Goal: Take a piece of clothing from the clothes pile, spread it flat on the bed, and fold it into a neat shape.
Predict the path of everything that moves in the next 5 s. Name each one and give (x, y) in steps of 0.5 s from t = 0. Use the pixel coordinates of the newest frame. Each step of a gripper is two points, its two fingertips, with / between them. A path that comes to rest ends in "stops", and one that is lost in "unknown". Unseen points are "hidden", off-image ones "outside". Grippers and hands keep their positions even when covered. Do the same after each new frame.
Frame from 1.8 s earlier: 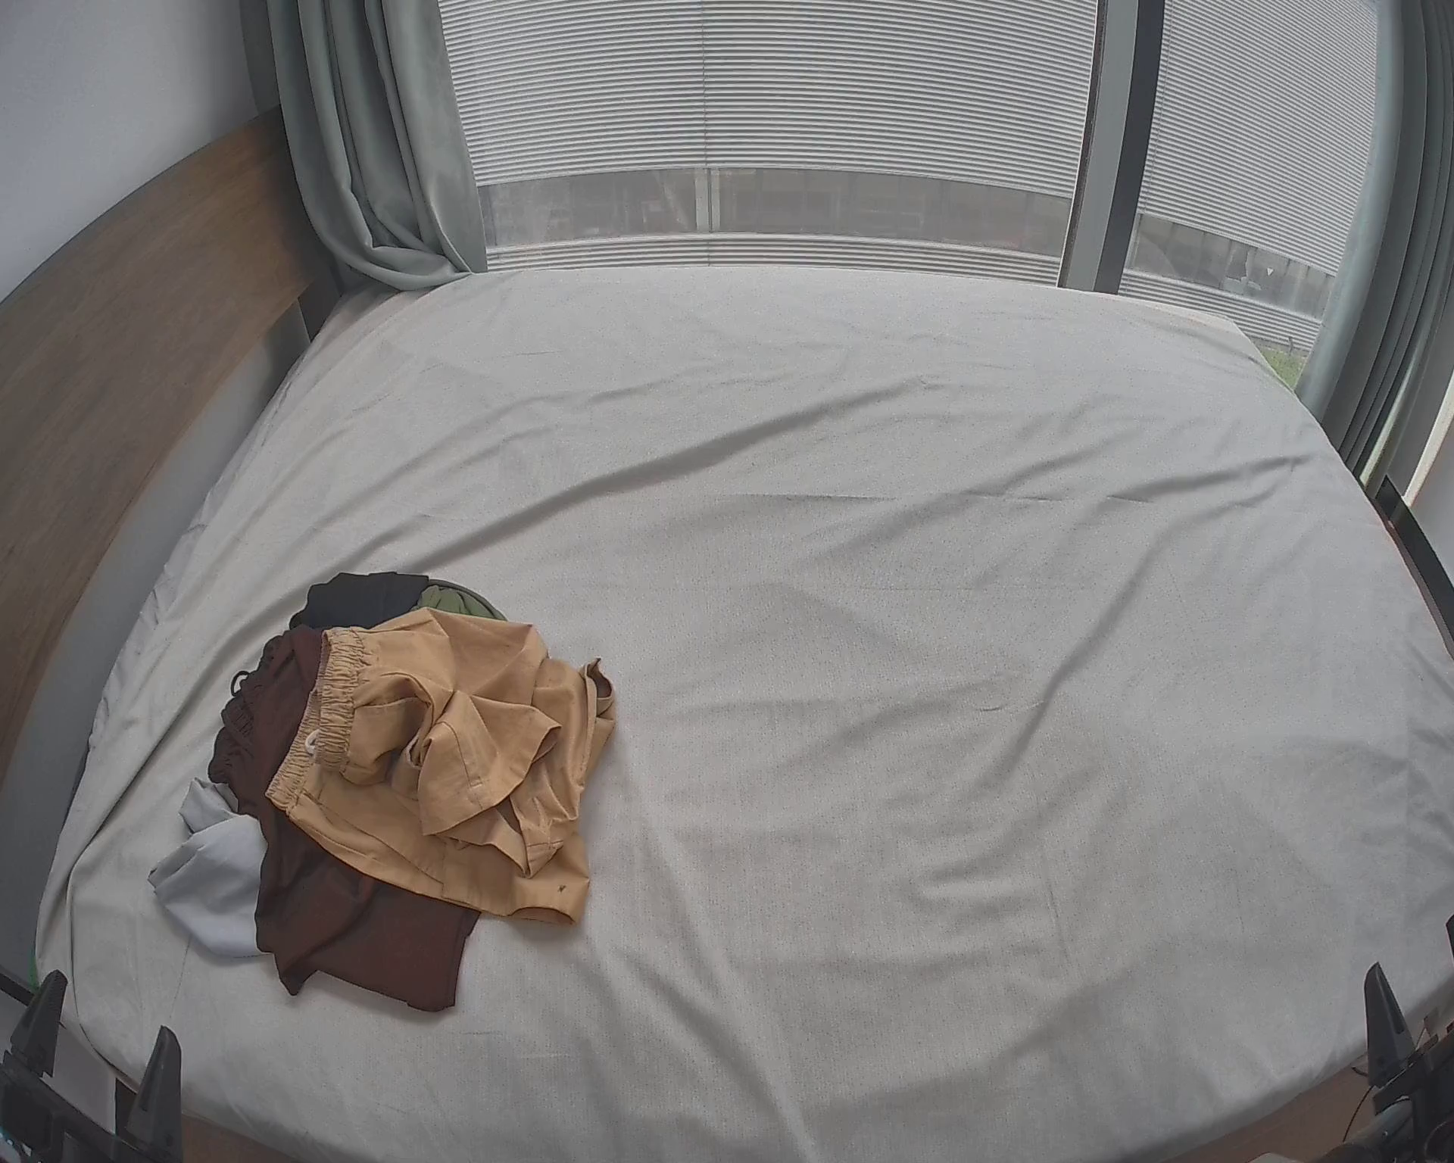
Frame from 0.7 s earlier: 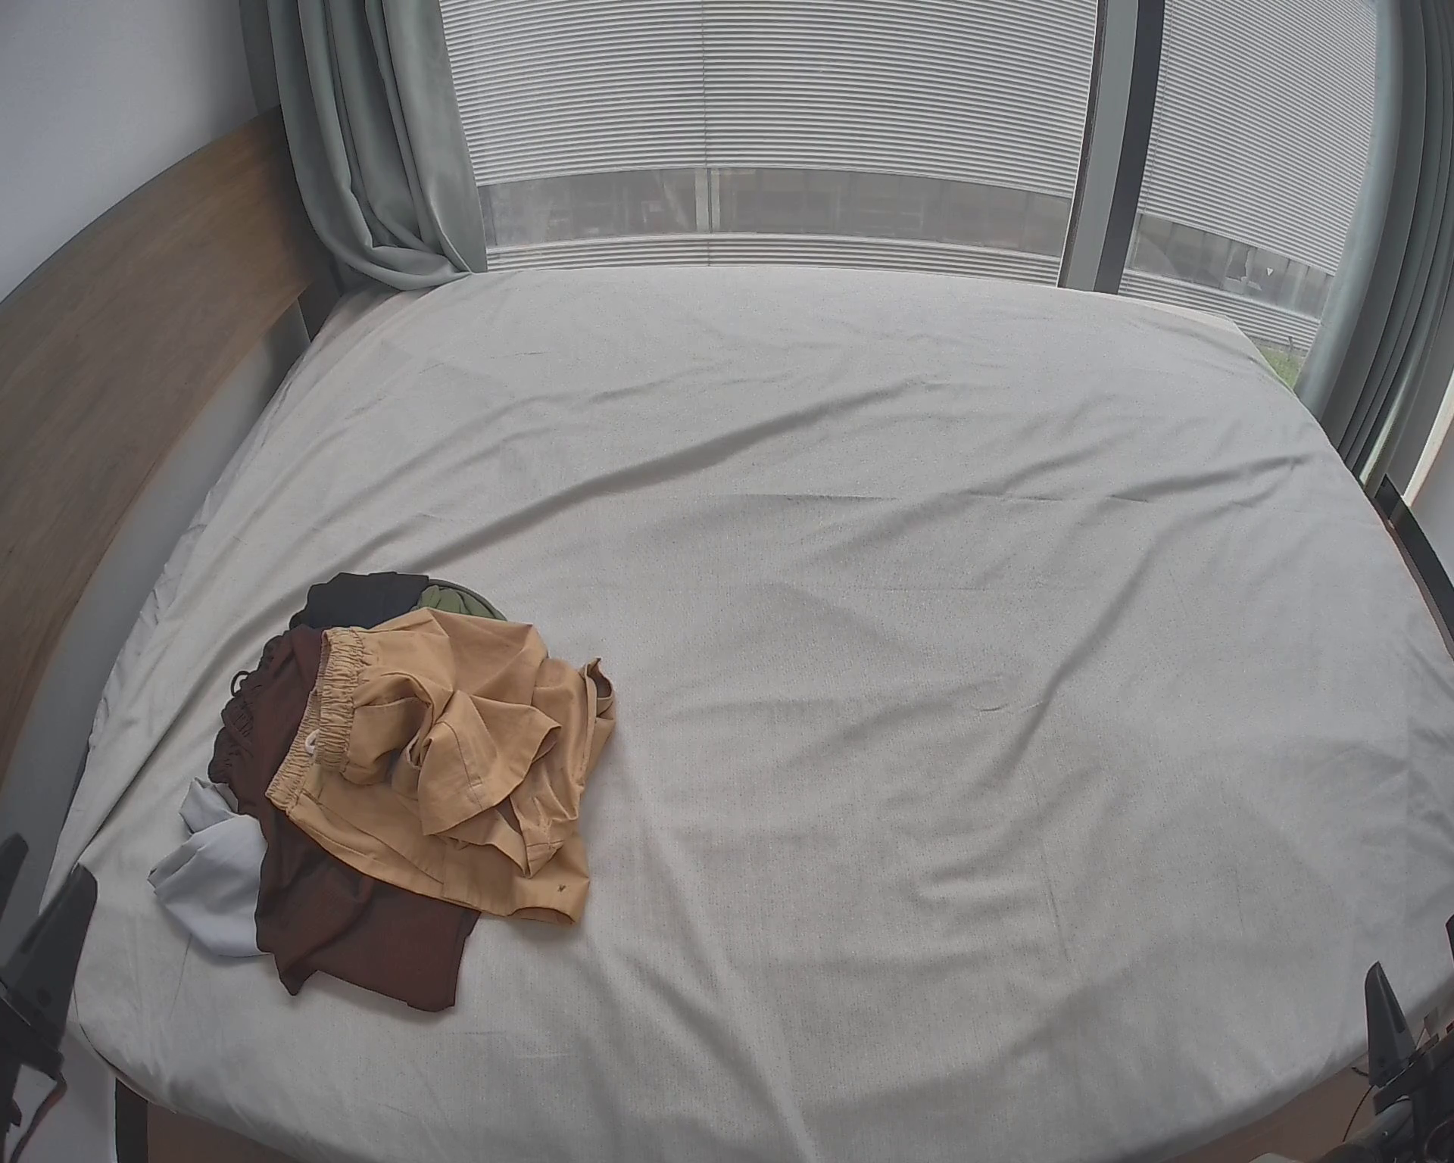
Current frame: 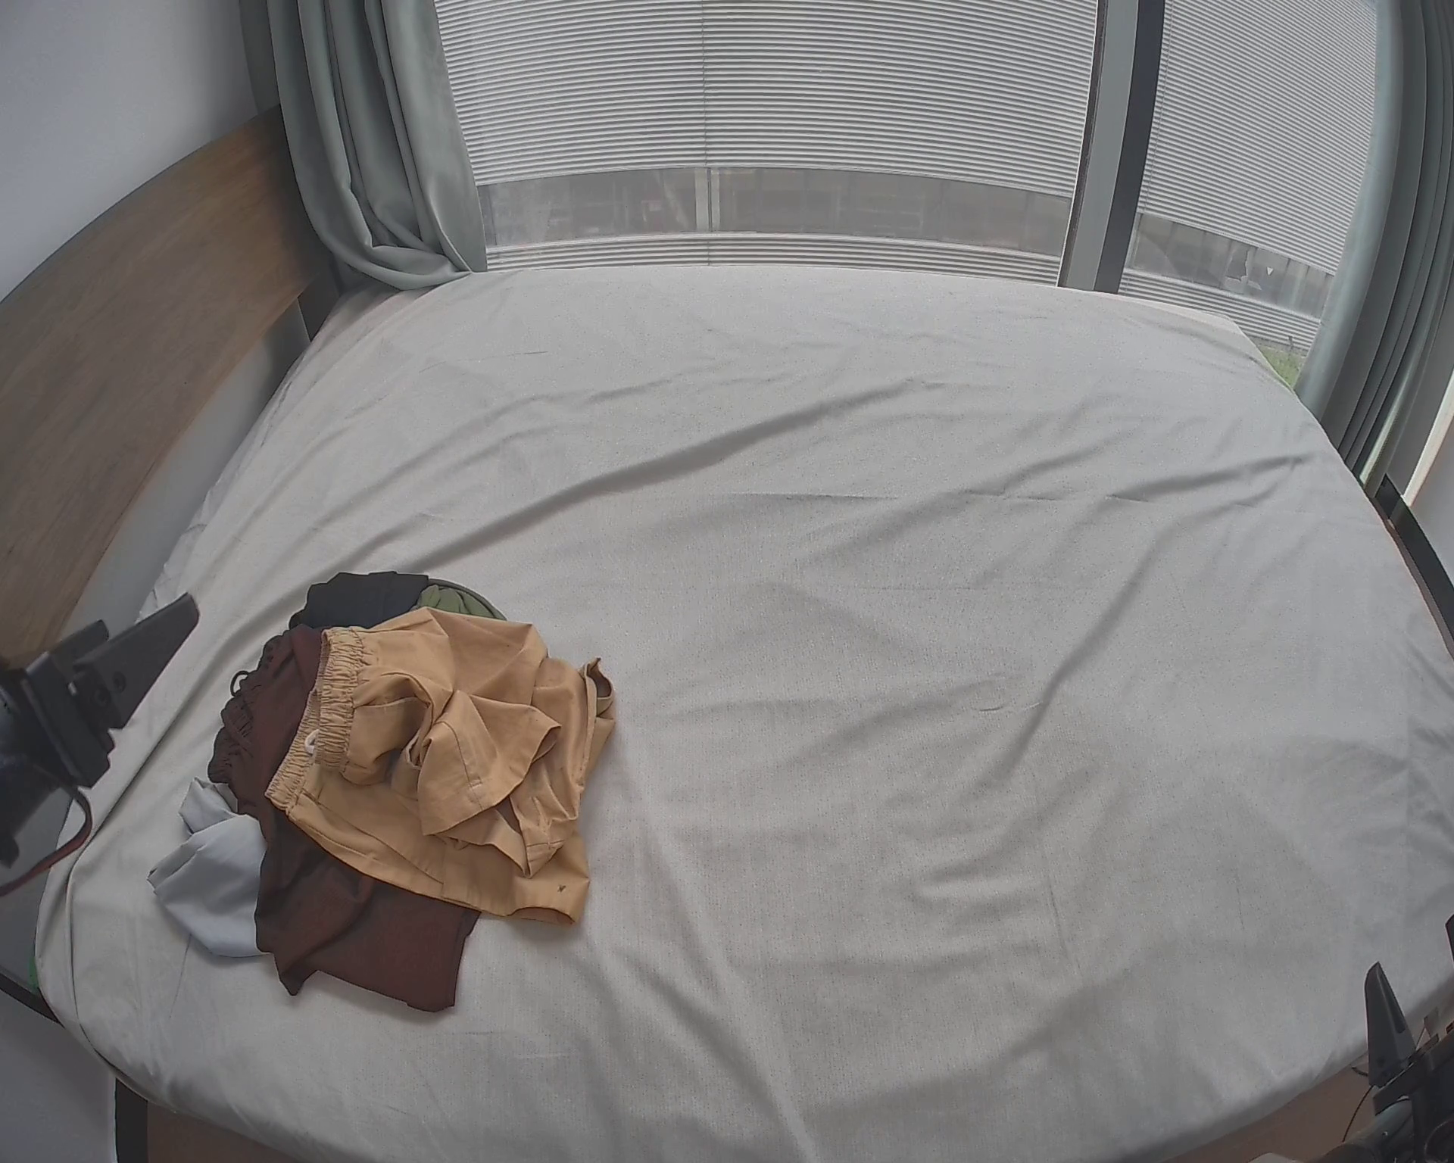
robot's left gripper: (103, 623)/(186, 602) (196, 578)/(287, 551) (238, 616)/(319, 592) (254, 630)/(329, 604) (272, 667)/(343, 639) (292, 691)/(359, 666) (317, 700)/(381, 673) (340, 692)/(396, 666) (347, 698)/(402, 673) (380, 691)/(383, 690) (385, 679)/(388, 676)

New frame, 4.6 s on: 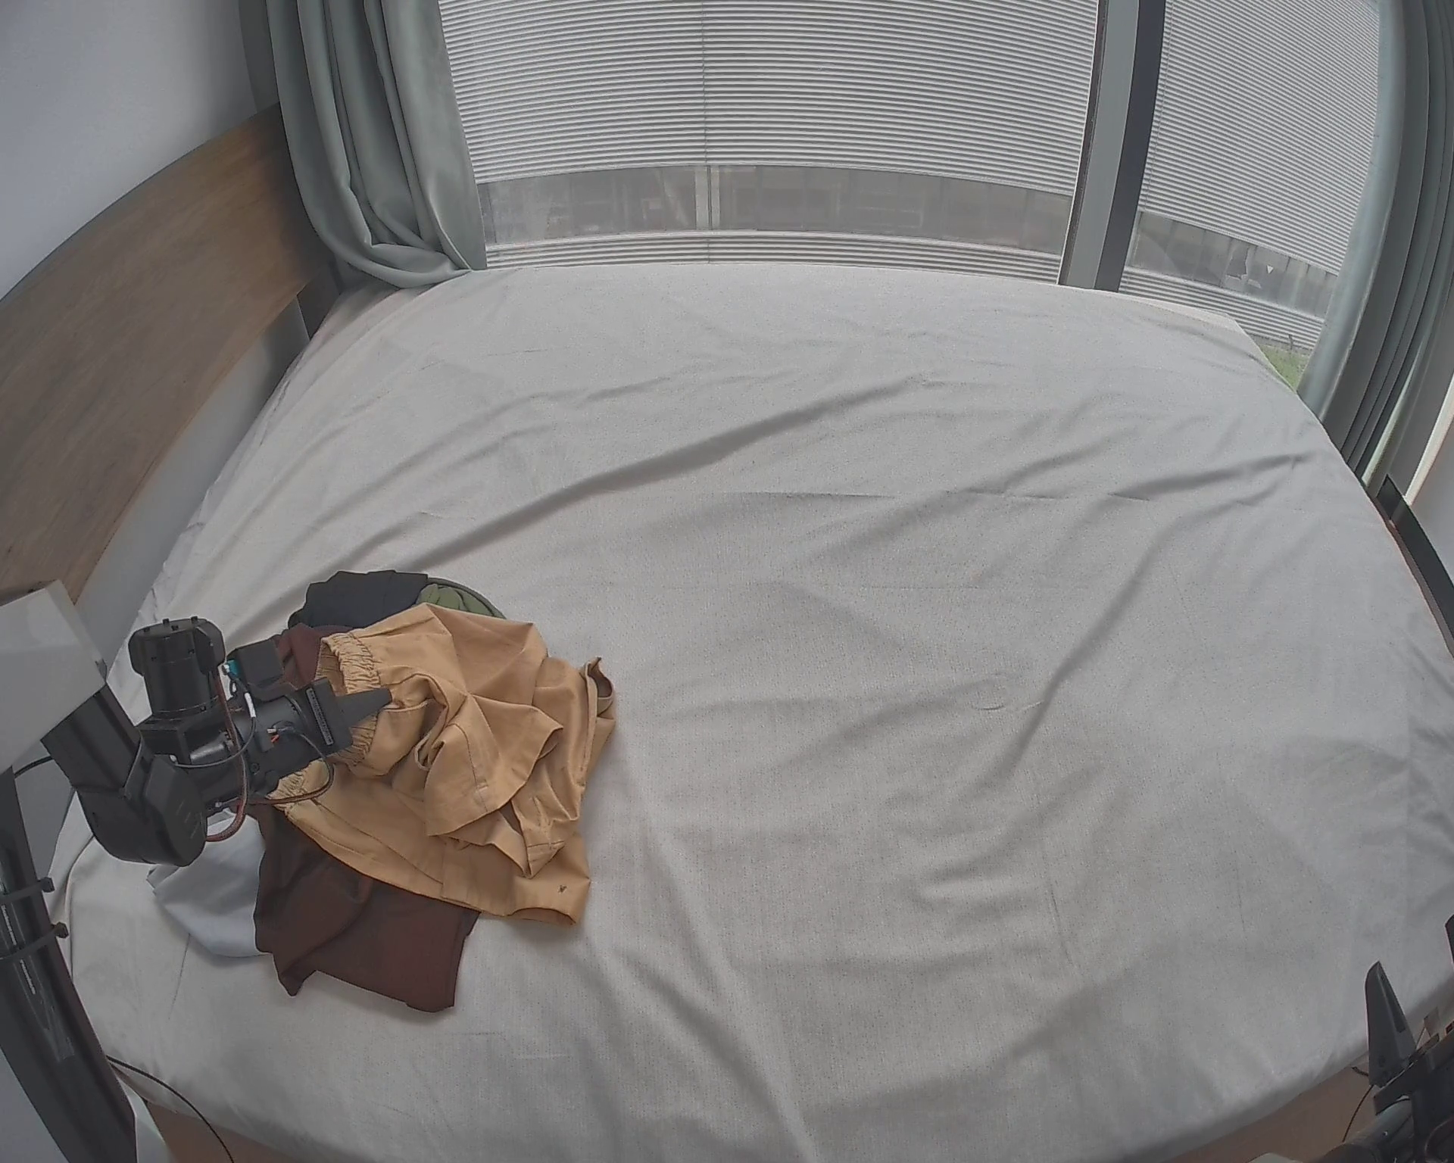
tan drawstring shorts: (450, 756) (461, 755) (473, 753) (484, 752) (546, 736) (607, 719) (669, 706) (732, 703) (796, 705) (880, 701) (906, 721)
robot's left gripper: (383, 694)/(386, 693) (382, 664)/(385, 661) (407, 615)/(409, 612) (463, 572)/(466, 570) (528, 516)/(532, 513) (615, 476)/(620, 473) (677, 445)/(681, 439) (748, 421)/(752, 414) (854, 395)/(857, 387) (981, 367)/(984, 358) (981, 378)/(982, 367)

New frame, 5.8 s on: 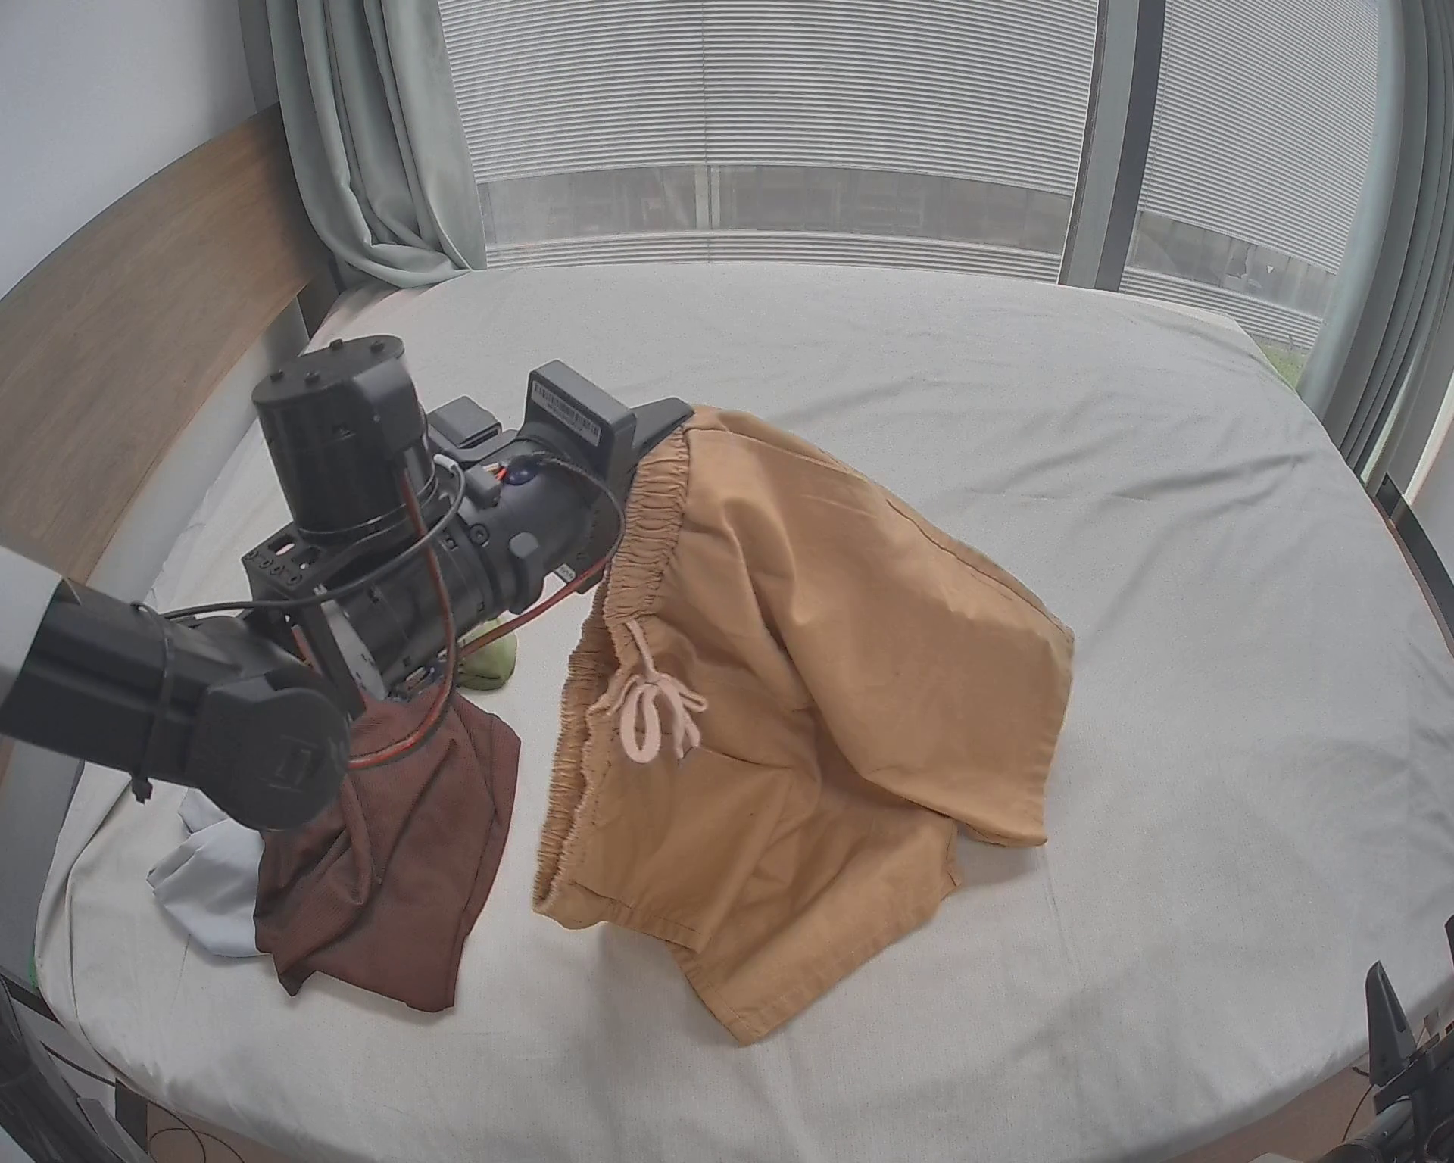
tan drawstring shorts: (791, 720) (753, 752) (747, 777) (746, 810) (745, 815) (745, 811) (744, 806) stops
robot's left gripper: (683, 416)/(685, 408) (639, 524)/(642, 518) (563, 592)/(568, 590) (573, 713)/(578, 713) (567, 704)/(572, 704) (558, 688)/(563, 688) (549, 669)/(554, 669) (546, 663)/(551, 663) stops
robot's right gripper: (1381, 959)/(1452, 916) (1381, 959)/(1452, 916) (1380, 959)/(1452, 916) (1380, 960)/(1452, 916) (1383, 957)/outside outside (1402, 670)/(1437, 659) (1196, 552)/(1264, 570) (1071, 659)/(1145, 673) (1019, 718)/(1092, 734) (994, 746)/(1062, 765)

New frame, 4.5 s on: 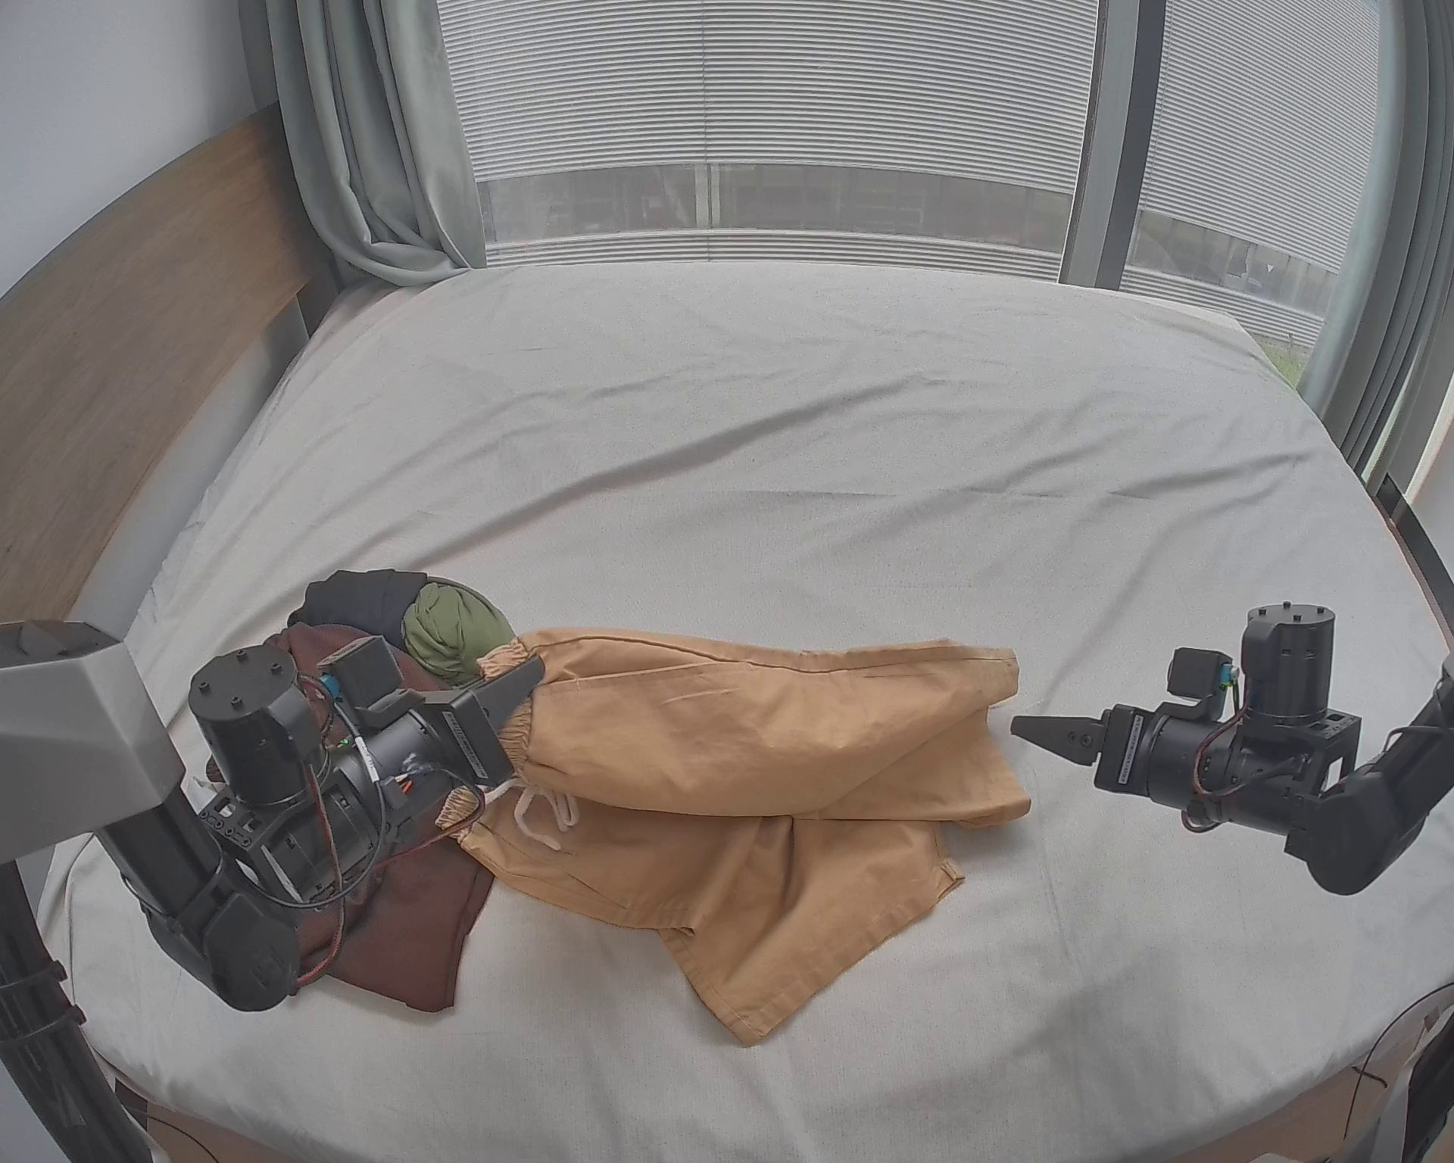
robot's left gripper: (532, 662)/(537, 661) (535, 663)/(539, 662) (537, 664)/(542, 664) (543, 665)/(547, 665) (534, 655)/(538, 655) (512, 635)/(517, 634) stops
robot's right gripper: (1019, 718)/(1092, 734) (994, 746)/(1062, 765) (978, 777)/(1043, 798) (973, 776)/(1034, 797) (982, 806)/(986, 807) (950, 922)/(954, 922) (942, 930)/(999, 916) (998, 749)/(1056, 762) (961, 744)/(1013, 774) (940, 730)/(982, 770) (947, 719)/(984, 758)

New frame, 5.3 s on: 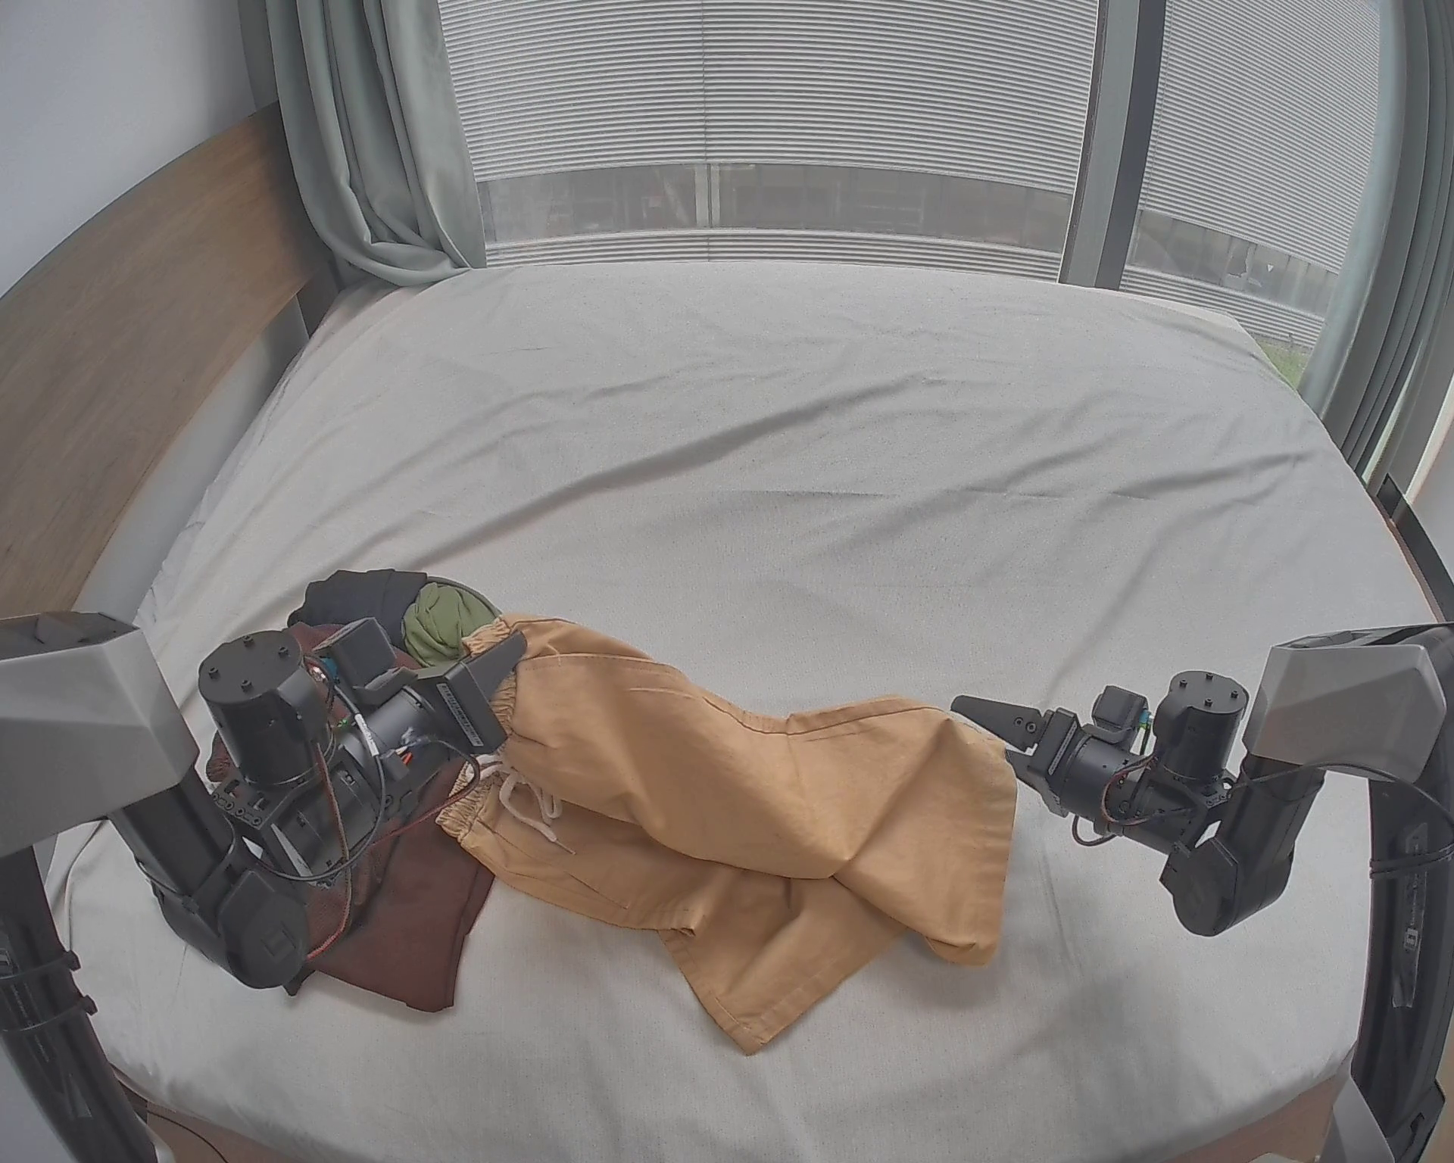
tan drawstring shorts: (734, 815) (734, 814) (734, 810) (722, 809) (712, 810) (717, 808) (716, 808) (706, 812) stops
robot's left gripper: (515, 638)/(519, 637) (516, 639)/(521, 638) (514, 638)/(519, 637) (498, 621)/(503, 619) (490, 623)/(495, 622) (494, 627)/(498, 626) (492, 622)/(497, 621) (486, 605)/(490, 604) (486, 619)/(491, 618) stops
robot's right gripper: (960, 700)/(992, 744) (952, 699)/(980, 747) (980, 709)/(981, 711) (922, 809)/(923, 810) (894, 864)/(927, 871) (917, 786)/(956, 811) (936, 789)/(946, 797) (893, 915)/(895, 915) (884, 967)/(889, 966) (896, 875)/(946, 879) (910, 817)/(957, 834)

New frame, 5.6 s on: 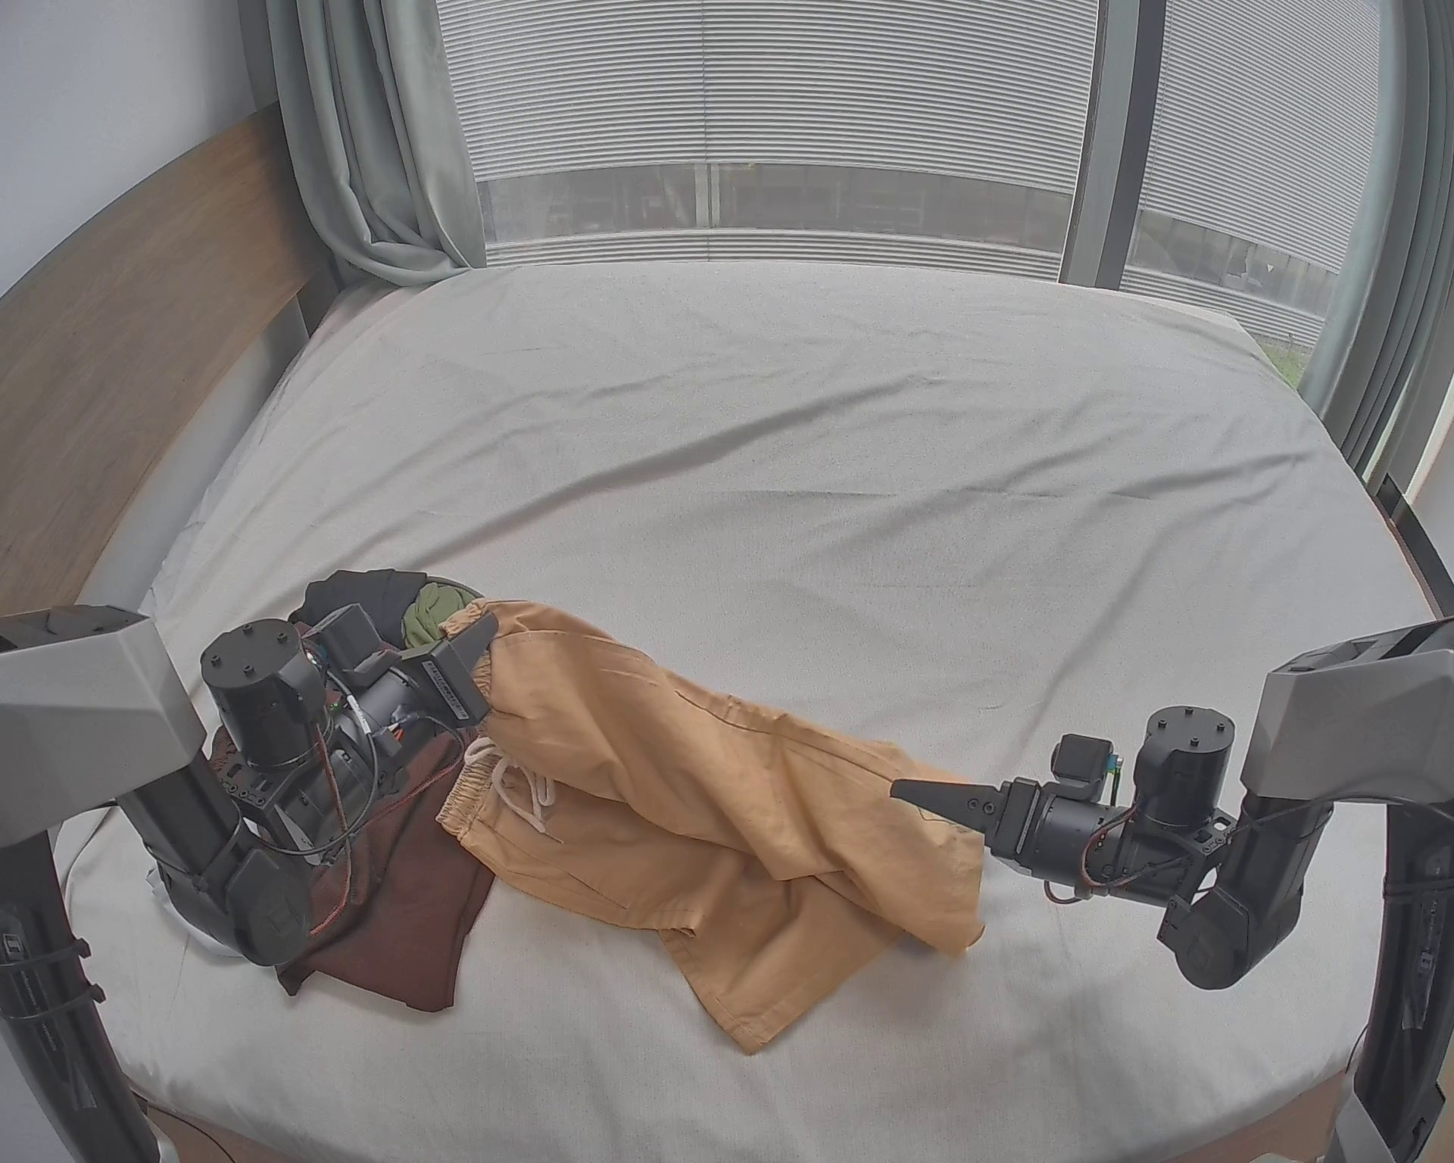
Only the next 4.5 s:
tan drawstring shorts: (709, 813) (711, 812) (714, 810) (730, 799) (744, 775) (753, 756) (758, 746) (762, 731) (765, 720) (766, 718)
robot's left gripper: (486, 619)/(491, 618) (487, 621)/(492, 620) (489, 622)/(493, 620) (501, 610)/(506, 609) (493, 589)/(497, 588) (479, 574)/(484, 572) (477, 572)/(482, 571) (454, 563)/(458, 562) (443, 558)/(448, 557) (428, 554)/(433, 552)
robot's right gripper: (898, 784)/(939, 811) (905, 762)/(941, 788) (927, 768)/(929, 769) (965, 699)/(967, 701) (1012, 638)/(1014, 640) (1052, 595)/(1053, 596) (1070, 576)/(1071, 578) (1091, 549)/(1092, 551) (1110, 529)/(1111, 531) (1115, 526)/(1116, 528)

